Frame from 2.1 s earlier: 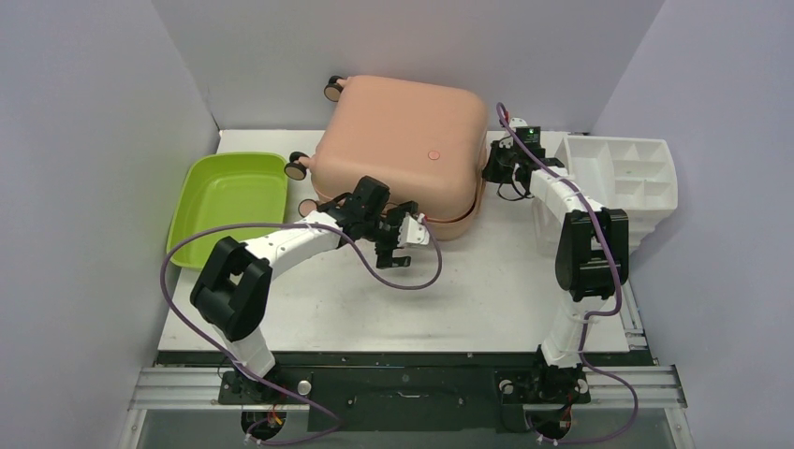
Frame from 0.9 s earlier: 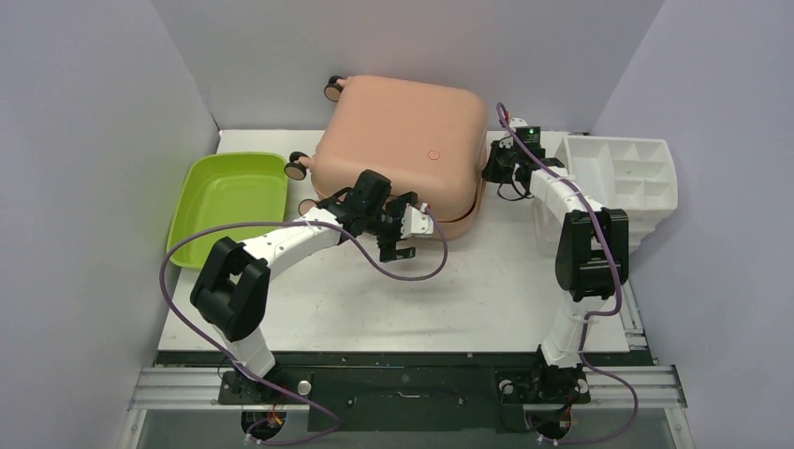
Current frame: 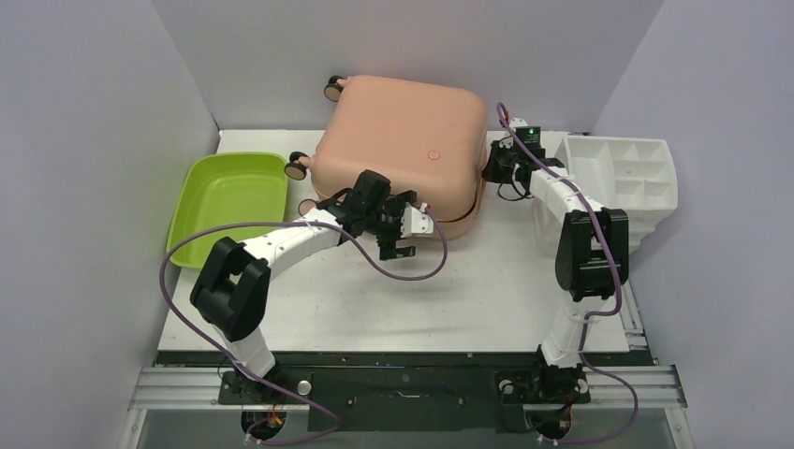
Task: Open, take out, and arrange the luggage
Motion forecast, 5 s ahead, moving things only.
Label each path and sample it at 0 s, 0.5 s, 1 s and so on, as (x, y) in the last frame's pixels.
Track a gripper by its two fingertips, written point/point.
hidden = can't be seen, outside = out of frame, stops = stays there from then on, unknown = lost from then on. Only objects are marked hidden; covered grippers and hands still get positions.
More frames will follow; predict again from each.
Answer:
pink hard-shell suitcase: (396, 158) (396, 158) (395, 162) (395, 170) (391, 174) (388, 178) (390, 179) (398, 176) (407, 173) stops
robot's left gripper: (410, 217)/(410, 253) (409, 224)/(410, 234) (411, 229)/(410, 231) (394, 245)/(394, 247) (377, 259)/(376, 261) (363, 241)/(356, 276) (352, 231)/(360, 268) (326, 203)/(345, 233) (315, 164)/(339, 190) (352, 207)/(350, 250) (389, 251)/(383, 291)
robot's right gripper: (484, 175)/(488, 175) (485, 175)/(488, 175) (486, 174)/(490, 174) (495, 168)/(499, 168) (495, 172)/(499, 171) (488, 169)/(491, 168) (495, 179)/(498, 178) (501, 202)/(504, 201) (495, 222)/(498, 221) (488, 224)/(491, 223) (488, 224)/(491, 223)

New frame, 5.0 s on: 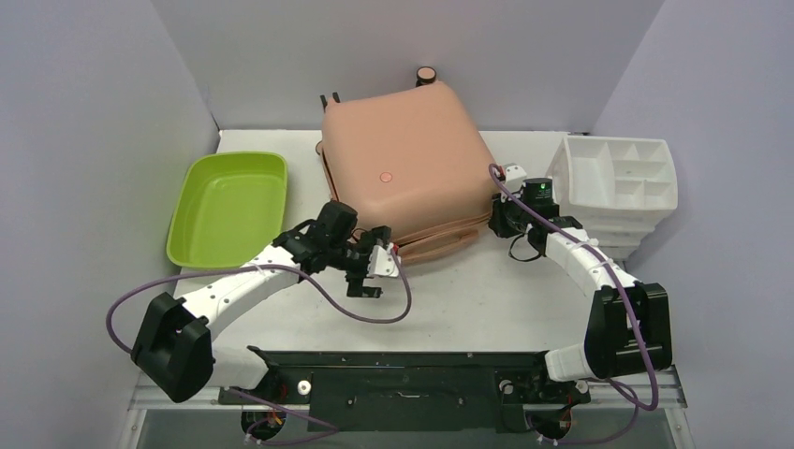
pink hard-shell suitcase: (408, 171) (408, 171) (407, 171) (405, 171) (404, 171) (400, 171) (396, 173) (392, 177) (389, 180) (379, 181) (372, 182)
robot's left gripper: (389, 252)/(383, 291) (392, 251)/(390, 285) (389, 255)/(389, 258) (376, 256)/(375, 260) (371, 255)/(371, 259) (367, 253)/(366, 257) (364, 254)/(363, 259) (352, 260)/(351, 265) (349, 255)/(347, 268) (329, 251)/(328, 289) (330, 255)/(331, 294)
robot's right gripper: (488, 224)/(491, 223) (488, 224)/(491, 223) (491, 223)/(495, 222) (490, 225)/(494, 224) (492, 221)/(495, 220) (490, 212)/(493, 211) (488, 211)/(491, 211) (531, 154)/(536, 153) (482, 185)/(488, 180) (456, 204)/(461, 198) (468, 237)/(471, 228)

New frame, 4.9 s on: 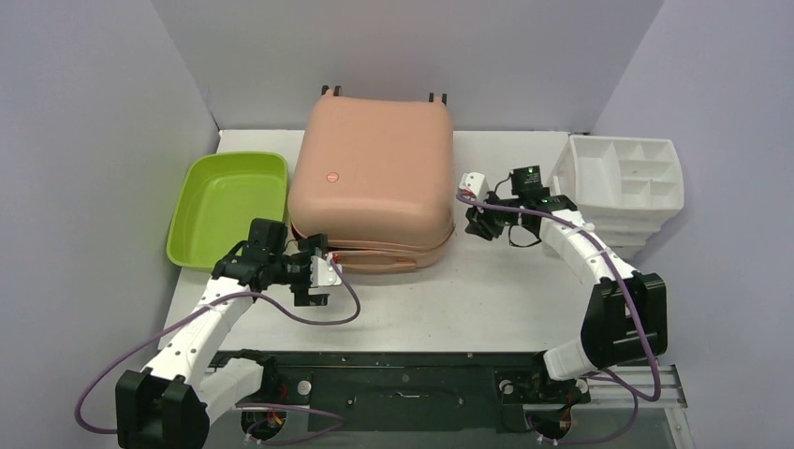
pink hard-shell suitcase: (372, 182) (372, 182) (372, 182) (372, 182) (373, 181) (373, 180) (373, 180) (375, 180) (387, 180) (420, 180) (426, 181)
robot's left gripper: (330, 254)/(330, 294) (329, 259)/(333, 298) (328, 257)/(333, 296) (328, 256)/(333, 295) (328, 258)/(332, 297) (323, 230)/(332, 271) (260, 169)/(291, 185) (294, 165)/(316, 173) (316, 176)/(340, 194) (398, 233)/(401, 266) (331, 143)/(351, 165)
robot's right gripper: (465, 230)/(468, 221) (454, 248)/(457, 239) (454, 227)/(456, 225) (458, 227)/(459, 225) (459, 213)/(460, 211) (473, 196)/(488, 184) (463, 189)/(483, 165) (437, 226)/(448, 198) (478, 193)/(500, 170) (467, 200)/(485, 175) (477, 196)/(499, 176)

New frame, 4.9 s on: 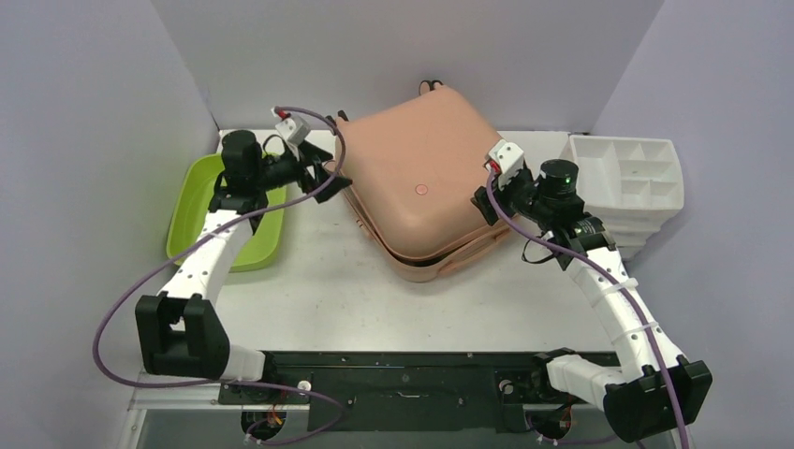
pink hard-shell suitcase: (426, 181) (426, 181) (426, 180) (428, 175) (430, 170) stops
robot's left gripper: (334, 156)/(353, 179) (321, 155)/(338, 161) (330, 150)/(340, 155) (337, 160)/(347, 167) (339, 171)/(352, 180) (345, 182)/(357, 189) (320, 112)/(336, 132) (338, 123)/(352, 132) (356, 128)/(362, 142) (356, 165)/(356, 176) (356, 191)/(355, 202)
robot's right gripper: (473, 198)/(494, 176) (513, 191)/(539, 184) (506, 209)/(529, 207) (507, 214)/(530, 212) (507, 205)/(529, 203) (509, 185)/(532, 184) (508, 186)/(531, 185) (501, 199)/(523, 199) (501, 200)/(509, 200) (501, 204)/(507, 202) (495, 209)/(506, 202)

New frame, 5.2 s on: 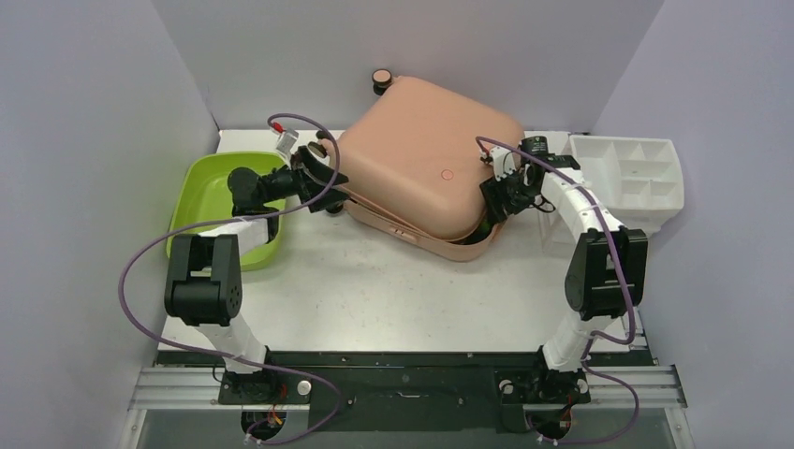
pink hard-shell suitcase: (426, 167) (426, 167) (426, 167) (426, 167) (426, 168) (427, 169) (421, 172) (408, 174) (396, 175) stops
robot's left gripper: (349, 179)/(351, 195) (365, 195)/(366, 228) (356, 211)/(348, 245) (356, 204)/(349, 239) (358, 205)/(354, 226) (359, 210)/(358, 212) (367, 232)/(366, 234) (366, 247)/(366, 249) (354, 244)/(354, 255) (349, 243)/(350, 261) (348, 241)/(350, 275)
robot's right gripper: (488, 221)/(503, 211) (504, 208)/(523, 196) (502, 211)/(521, 199) (499, 212)/(518, 201) (498, 213)/(517, 202) (499, 207)/(522, 197) (498, 185)/(525, 180) (476, 181)/(502, 173) (474, 217)/(499, 209) (472, 229)/(484, 225) (470, 235)/(490, 227)

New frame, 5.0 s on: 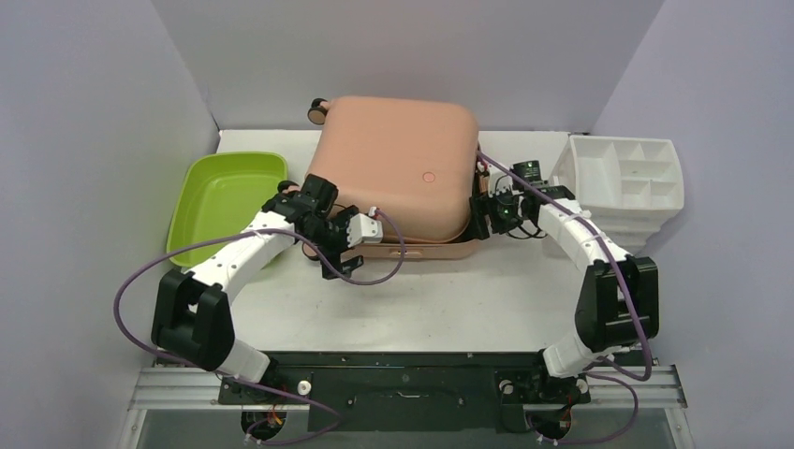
pink hard-shell suitcase: (393, 177) (393, 177) (393, 177) (393, 177) (393, 177) (393, 177) (393, 177) (393, 177) (393, 177) (401, 175) (407, 168)
robot's left gripper: (348, 241)/(350, 274) (329, 197)/(343, 238) (274, 175)/(290, 212) (292, 178)/(296, 201) (297, 191)/(297, 194) (298, 185)/(300, 189) (301, 160)/(309, 193) (298, 184)/(299, 217) (299, 189)/(302, 207) (307, 178)/(314, 195) (304, 148)/(316, 164)
robot's right gripper: (470, 235)/(490, 227) (483, 211)/(511, 184) (461, 214)/(483, 178) (455, 223)/(472, 184) (444, 230)/(456, 188) (432, 239)/(432, 197) (432, 243)/(427, 204) (436, 239)/(435, 198) (437, 239)/(436, 198) (432, 247)/(423, 203) (427, 277)/(403, 242)

